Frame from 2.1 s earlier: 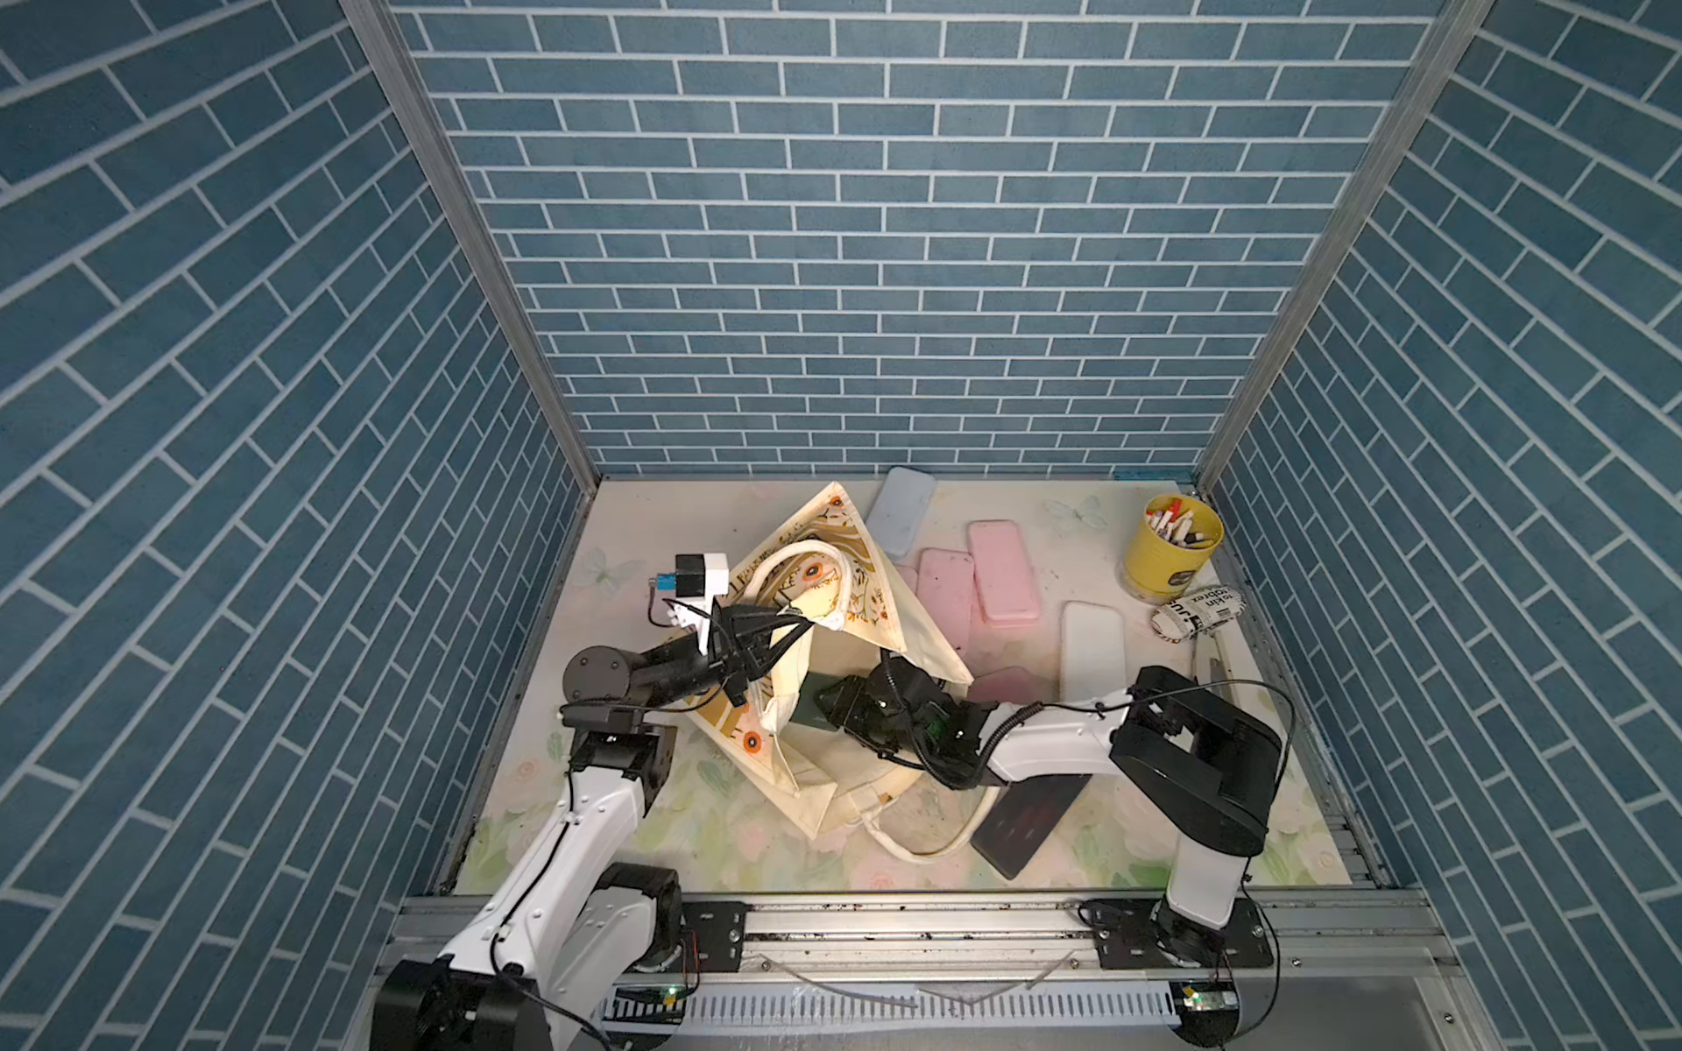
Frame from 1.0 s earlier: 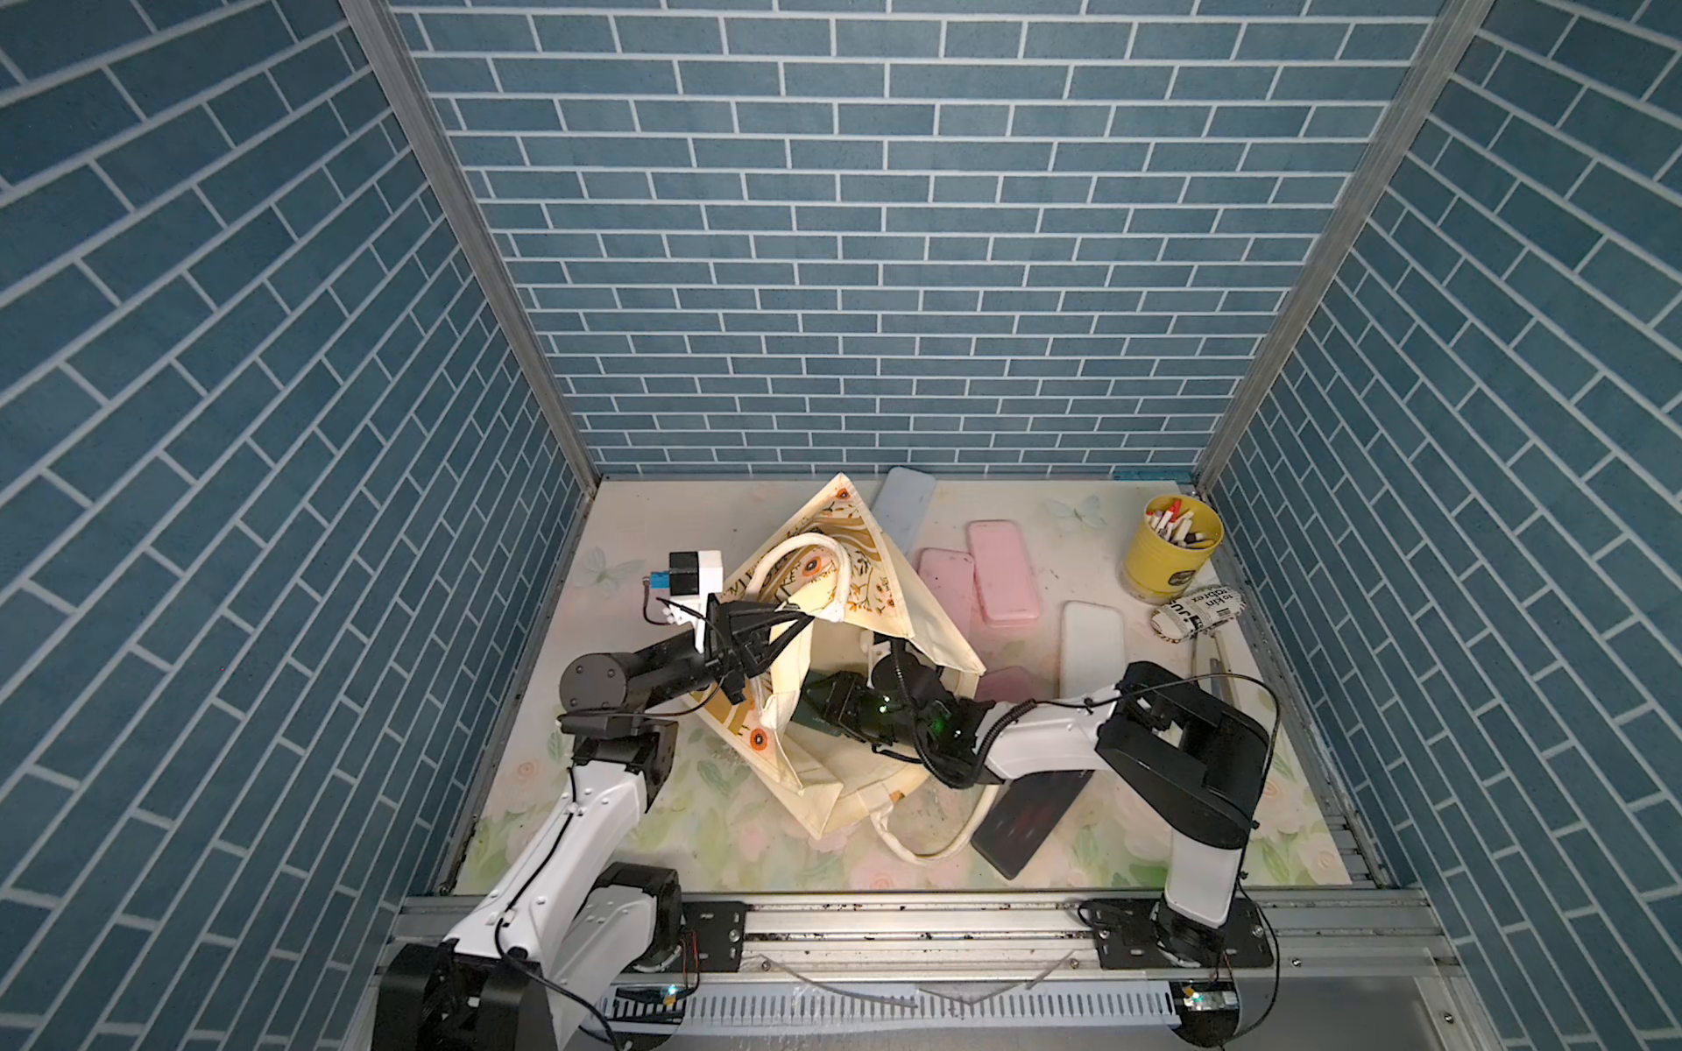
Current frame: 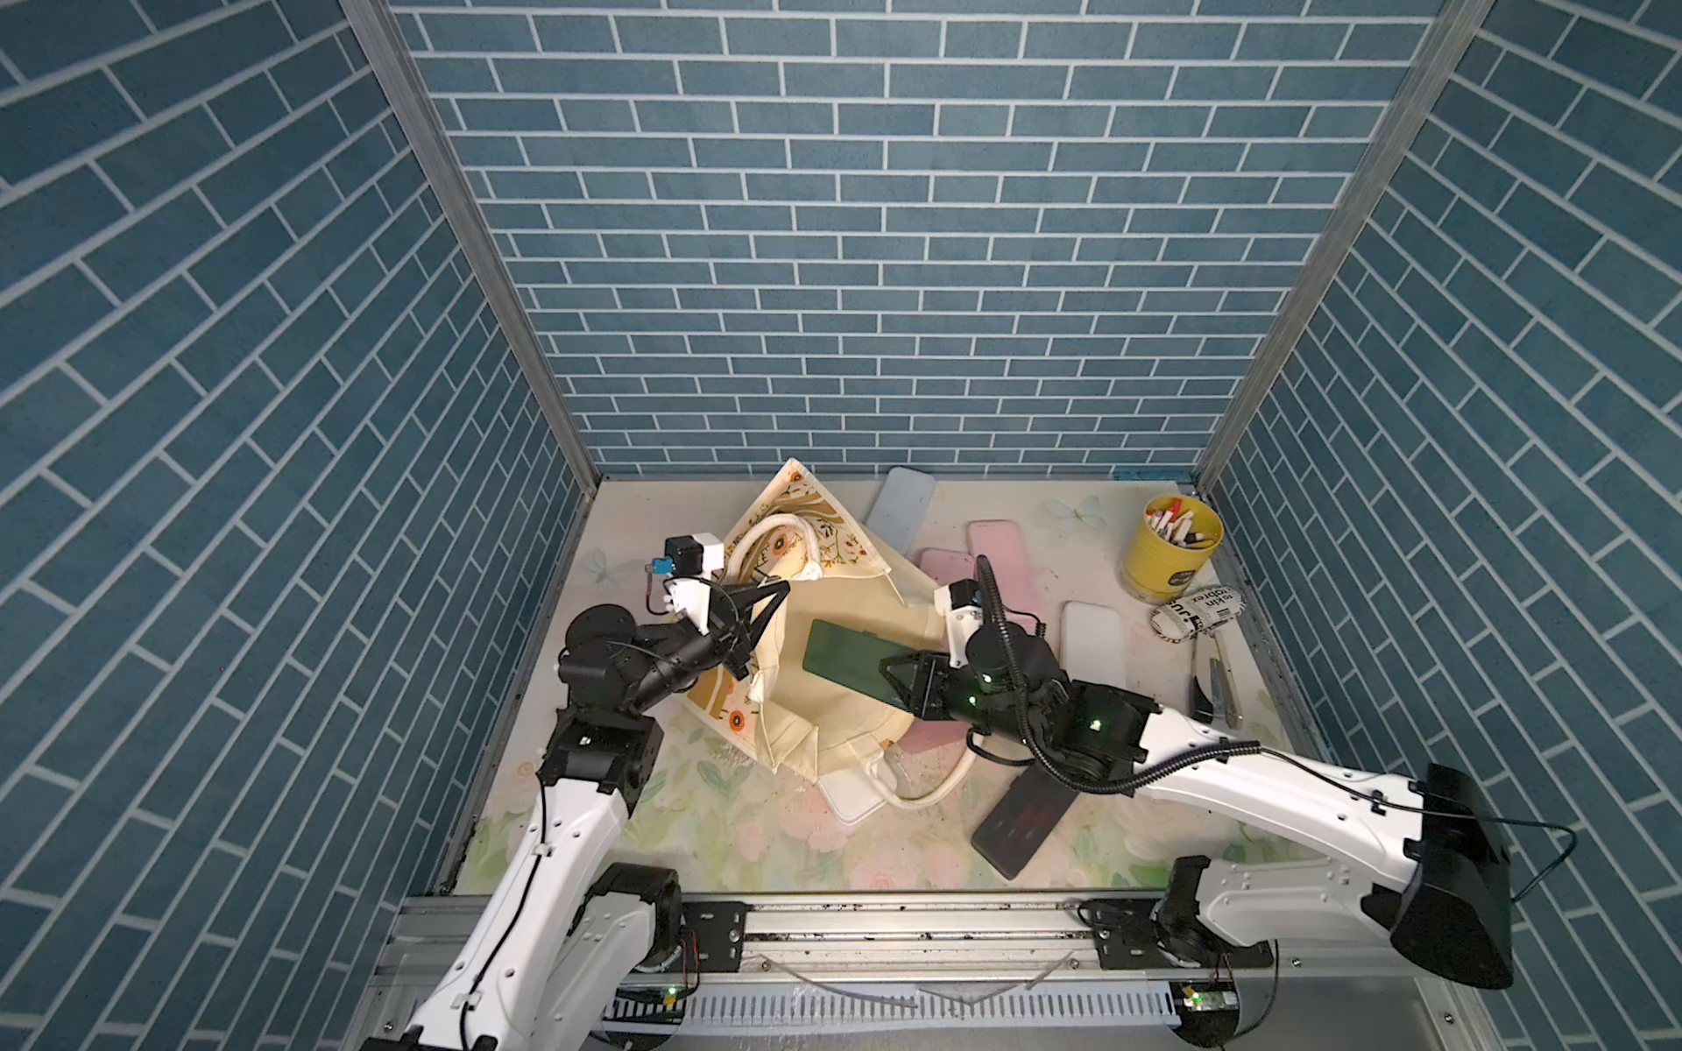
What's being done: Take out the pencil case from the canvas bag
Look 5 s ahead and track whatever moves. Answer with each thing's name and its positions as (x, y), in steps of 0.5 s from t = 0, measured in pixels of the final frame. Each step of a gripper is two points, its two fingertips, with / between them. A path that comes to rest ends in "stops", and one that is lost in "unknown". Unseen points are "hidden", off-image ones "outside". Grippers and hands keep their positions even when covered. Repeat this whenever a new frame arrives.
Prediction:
dark green pencil case: (865, 665) (917, 649) (1008, 616) (1107, 588) (1127, 579) (1125, 574) (1123, 569) (1119, 563) (1104, 558) (1092, 554) (1084, 552)
robot's right gripper: (884, 665)/(897, 666) (936, 656)/(949, 657) (1019, 629)/(1034, 632) (1114, 591)/(1131, 599) (1125, 577)/(1139, 586) (1121, 567)/(1134, 576) (1117, 562)/(1129, 571) (1116, 553)/(1126, 563) (1093, 548)/(1102, 559) (1087, 542)/(1094, 554) (1076, 548)/(1083, 559)

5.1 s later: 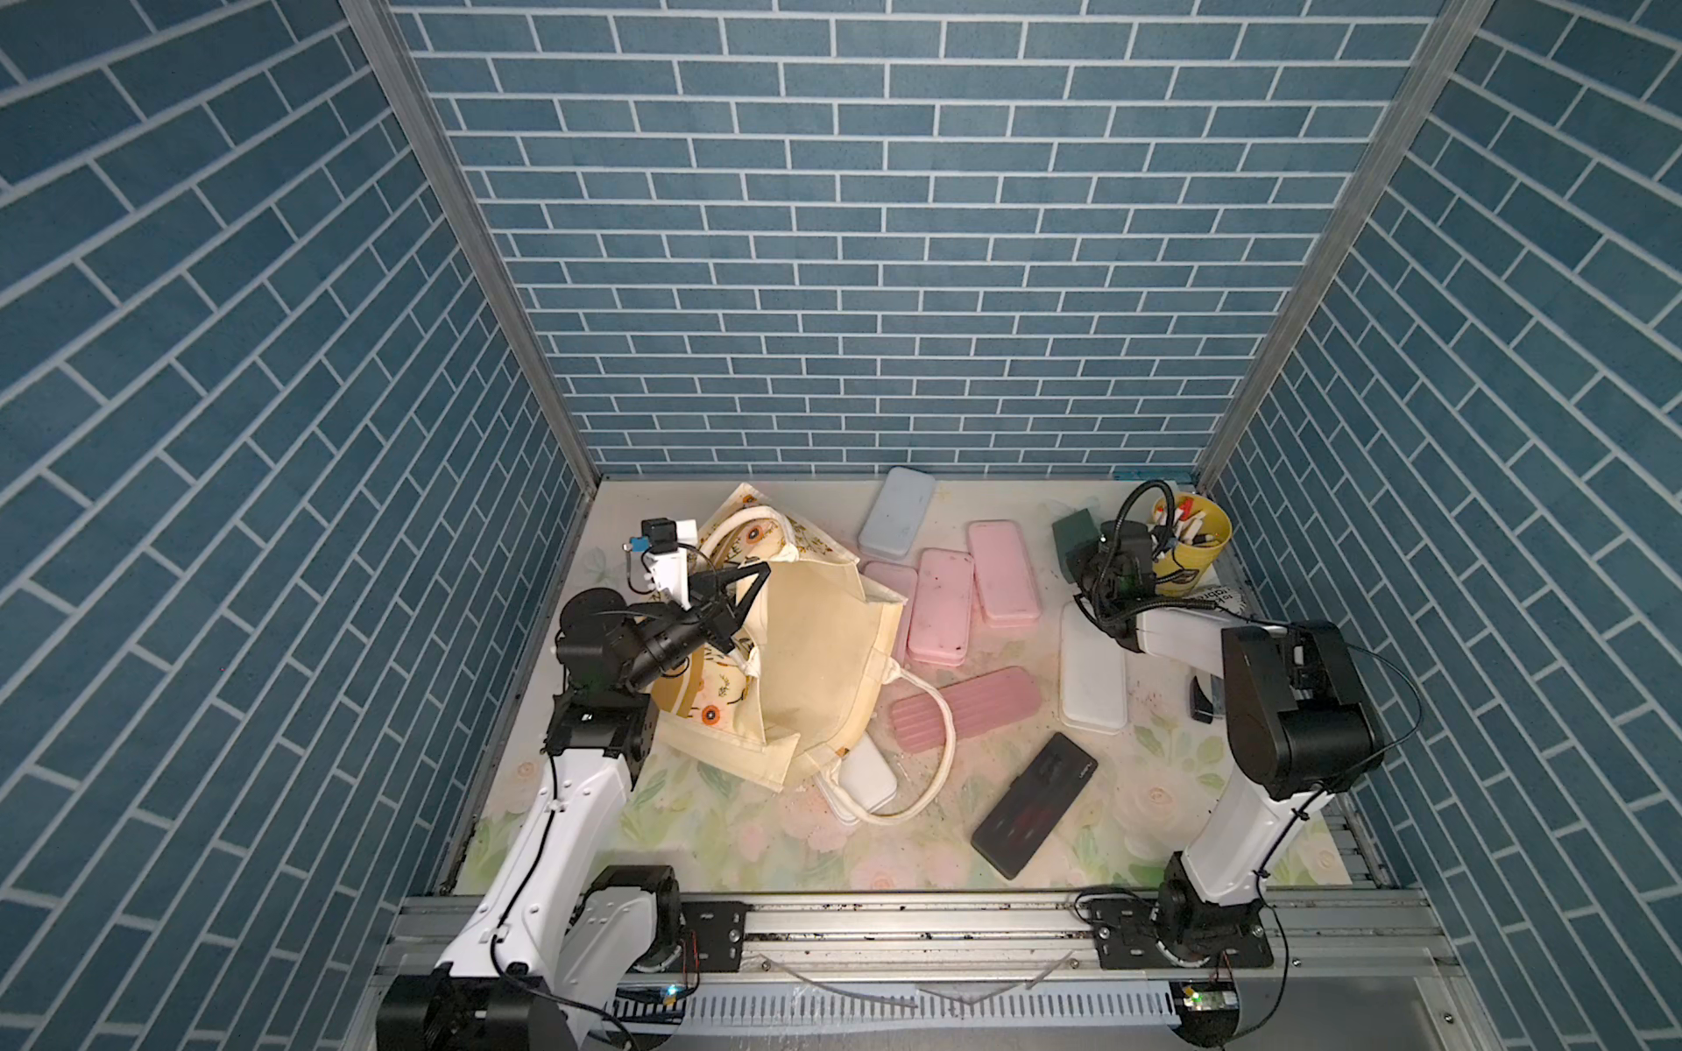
cream floral canvas bag: (786, 646) (786, 646) (786, 646) (786, 645) (794, 616) (801, 563) (785, 558) (781, 552) (776, 547) (786, 539) (800, 530)
dark green pencil case: (1083, 552) (1081, 565) (1075, 581) stops
robot's left gripper: (766, 566)/(767, 566) (764, 565)/(766, 566) (764, 566)/(766, 566) (764, 568)/(765, 569) (747, 505)/(748, 505) (740, 459)/(741, 458) (736, 442)/(736, 441) (737, 445)/(737, 444) (733, 446)/(733, 445) (698, 448)/(698, 446) (692, 458)/(689, 442)
robot's right gripper: (1076, 549)/(1082, 560) (1071, 573)/(1082, 591) (1073, 584)/(1088, 607) (1072, 587)/(1088, 610) (1045, 574)/(1065, 594) (1020, 579)/(1041, 596) (930, 588)/(949, 602) (892, 572)/(908, 585) (886, 577)/(890, 580) (887, 542)/(887, 542) (893, 522)/(893, 522)

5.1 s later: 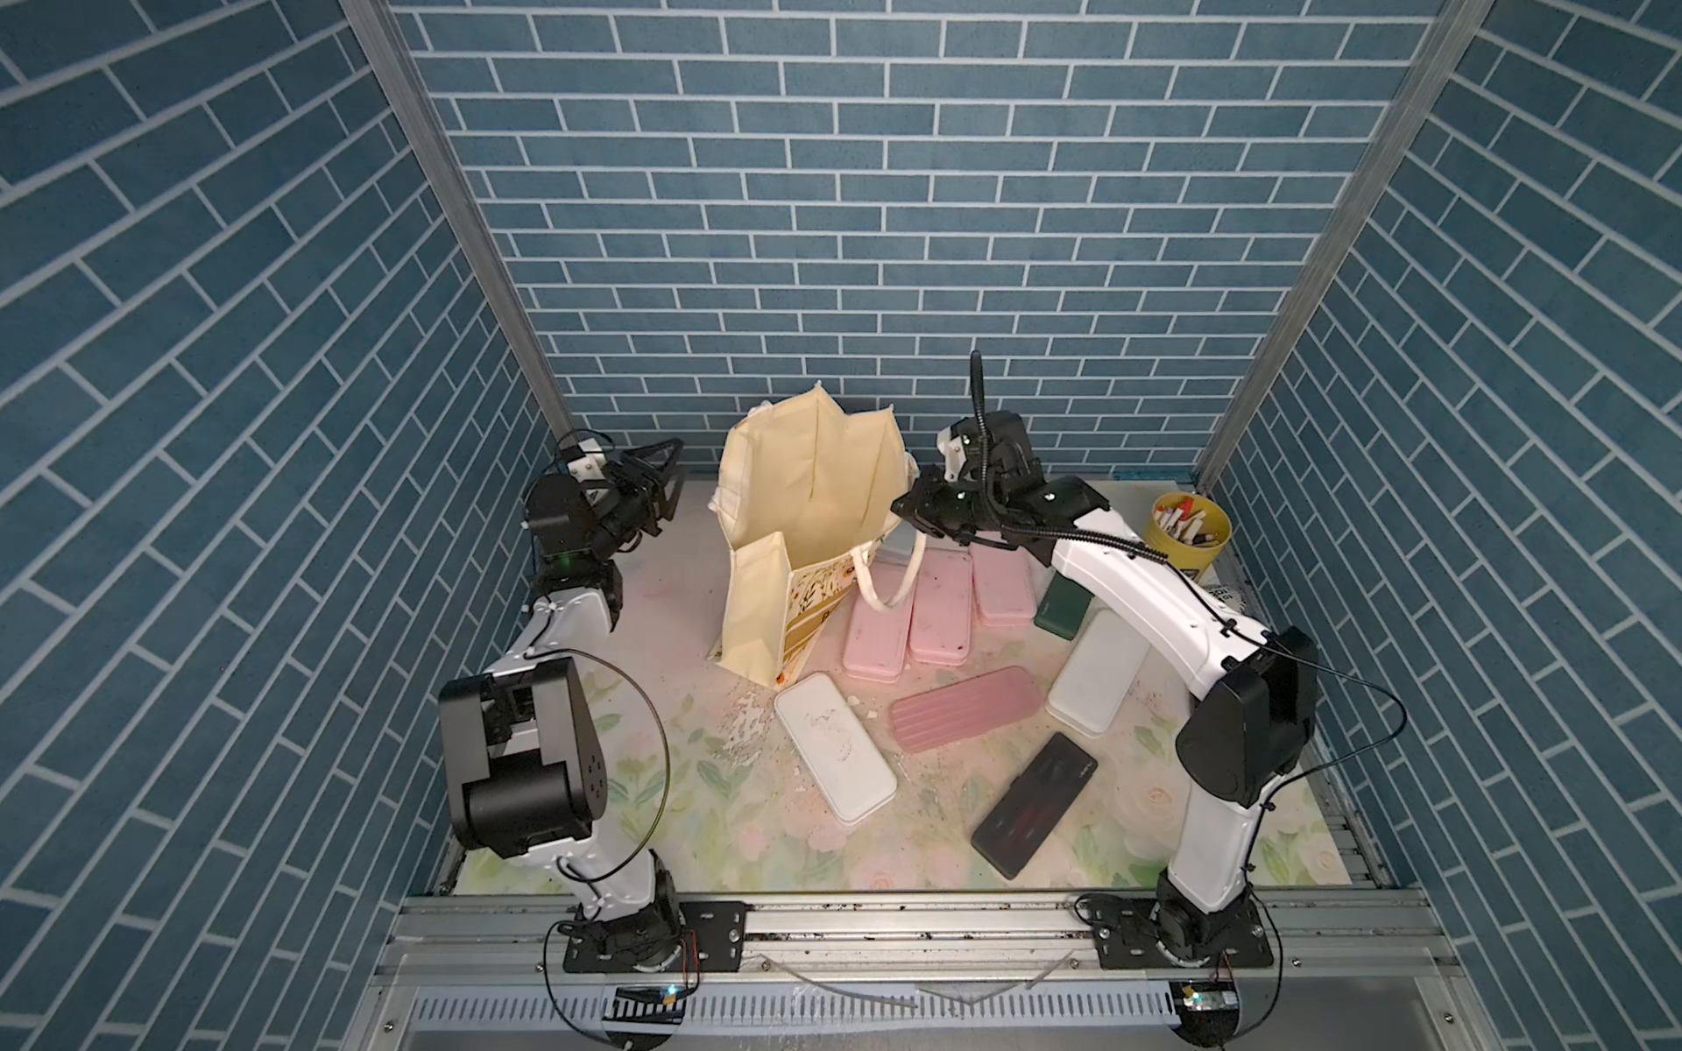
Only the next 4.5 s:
robot's left gripper: (680, 465)/(677, 441) (584, 482)/(603, 454) (561, 509)/(596, 483) (551, 513)/(593, 489) (551, 591)/(597, 564) (593, 665)/(641, 642) (623, 640)/(674, 629) (645, 630)/(696, 626) (654, 603)/(719, 601) (651, 615)/(715, 613)
robot's right gripper: (893, 506)/(893, 506) (873, 486)/(879, 489) (892, 482)/(925, 496) (929, 465)/(966, 478) (1091, 517)/(1136, 530) (1162, 637)/(1205, 649) (1142, 632)/(1182, 638) (1122, 626)/(1159, 629) (1118, 623)/(1179, 631) (1120, 623)/(1181, 632)

